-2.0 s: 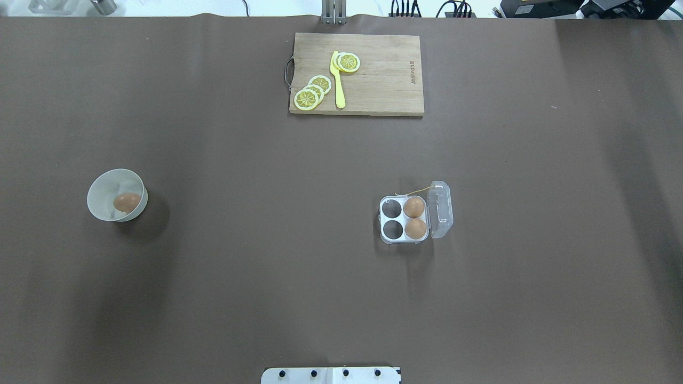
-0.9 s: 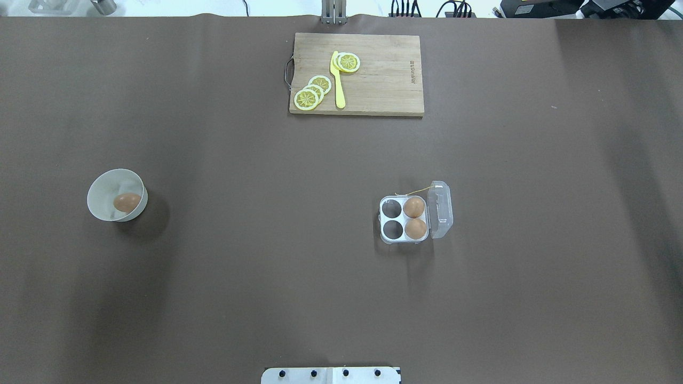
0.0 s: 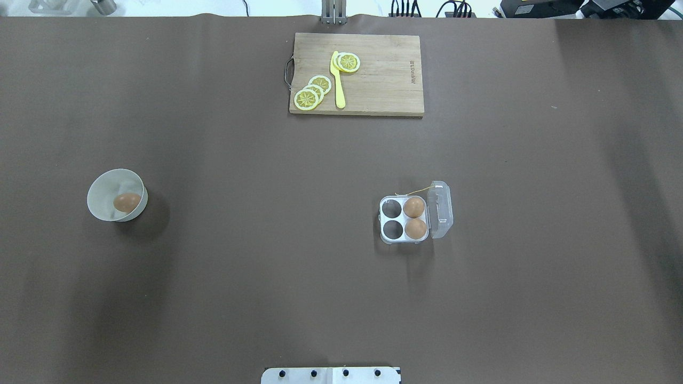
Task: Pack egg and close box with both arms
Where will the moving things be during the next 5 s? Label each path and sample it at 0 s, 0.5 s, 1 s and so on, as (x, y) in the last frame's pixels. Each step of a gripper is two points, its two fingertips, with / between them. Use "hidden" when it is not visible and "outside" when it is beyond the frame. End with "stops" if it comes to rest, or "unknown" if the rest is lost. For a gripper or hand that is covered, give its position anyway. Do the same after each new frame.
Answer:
robot's left gripper: outside outside outside outside outside outside/(45, 132) (55, 172)/(100, 169) (80, 180)/(120, 179) (88, 183)/(125, 182) (93, 189)/(130, 189) (98, 196)/(135, 196)

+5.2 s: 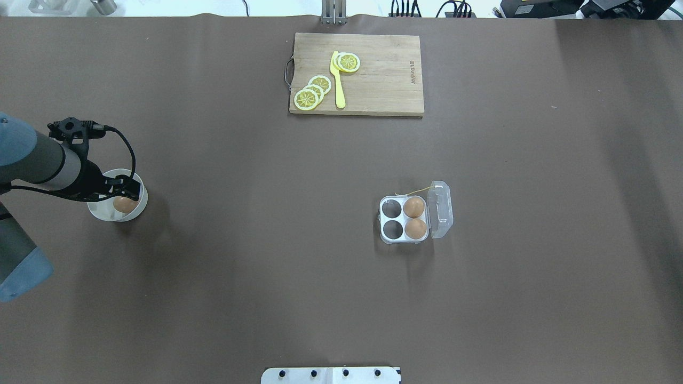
brown egg: (127, 202) (127, 204) (126, 207) (124, 211) (122, 212) stops
robot's left gripper: (99, 197)/(135, 197) (100, 202)/(137, 202) (104, 206)/(142, 206) (106, 206)/(141, 207) (107, 207)/(139, 207) (105, 208)/(137, 208) stops

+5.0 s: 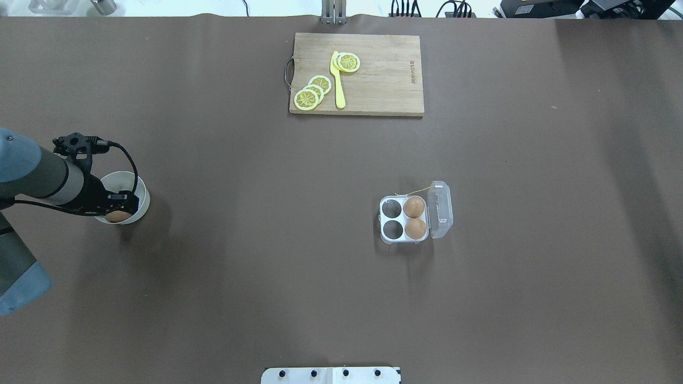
brown egg: (118, 212) (116, 206) (114, 200) (123, 185) (169, 157) (273, 167) (355, 192) (377, 203) (394, 213) (396, 217) (397, 225)
robot's left gripper: (108, 211)/(134, 211) (109, 210)/(135, 210) (107, 205)/(134, 205) (101, 185)/(129, 183) (163, 154)/(189, 144) (269, 168)/(292, 152) (346, 200)/(367, 183) (371, 209)/(391, 193) (380, 217)/(400, 202) (381, 222)/(402, 208) (377, 224)/(405, 204)

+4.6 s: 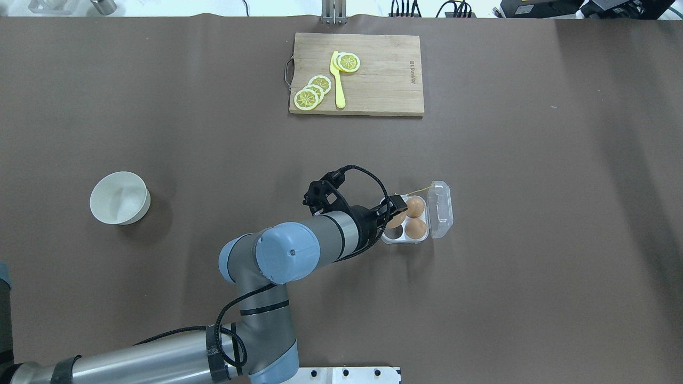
robot's left gripper: (382, 223)/(402, 208) (376, 225)/(405, 202) (375, 215)/(404, 191) (350, 170)/(379, 143) (286, 136)/(314, 104) (254, 133)/(281, 101) (246, 137)/(272, 105) (243, 139)/(269, 107) (240, 142)/(266, 110) (237, 143)/(263, 112) (235, 145)/(260, 114)
robot's right gripper: outside outside outside outside (635, 86)/(669, 94) (533, 124)/(567, 127) (472, 173)/(502, 174) (468, 191)/(475, 191) (456, 203)/(456, 203) (432, 209)/(432, 209) (383, 208)/(383, 208)

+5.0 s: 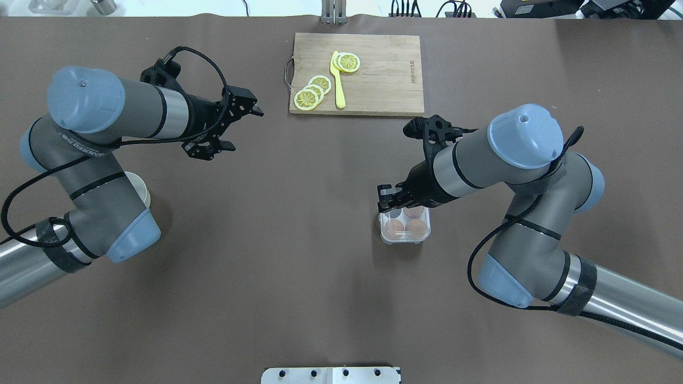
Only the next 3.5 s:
robot's left gripper: (234, 145)/(260, 114) (231, 143)/(258, 112) (165, 121)/(200, 103) (17, 123)/(59, 123) outside outside outside outside
robot's right gripper: (382, 208)/(382, 208) (398, 167)/(412, 169) (508, 94)/(547, 102) (625, 99)/(669, 97) outside outside outside outside

